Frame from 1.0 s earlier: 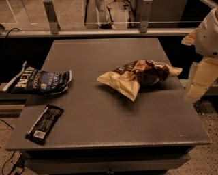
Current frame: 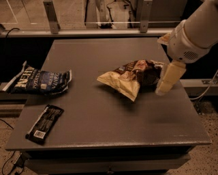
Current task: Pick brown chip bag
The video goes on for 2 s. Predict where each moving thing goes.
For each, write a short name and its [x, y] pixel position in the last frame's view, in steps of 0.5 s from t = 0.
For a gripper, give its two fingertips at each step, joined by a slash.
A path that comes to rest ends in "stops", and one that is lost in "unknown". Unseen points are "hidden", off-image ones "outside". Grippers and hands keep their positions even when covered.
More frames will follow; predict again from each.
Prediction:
brown chip bag: [138, 77] [136, 75] [134, 73] [133, 70] [128, 61]
robot gripper with tan fingers: [159, 93]/[158, 41] [137, 87]/[137, 53] [133, 80]/[133, 62] [132, 73]/[131, 62] [126, 61]/[125, 50]

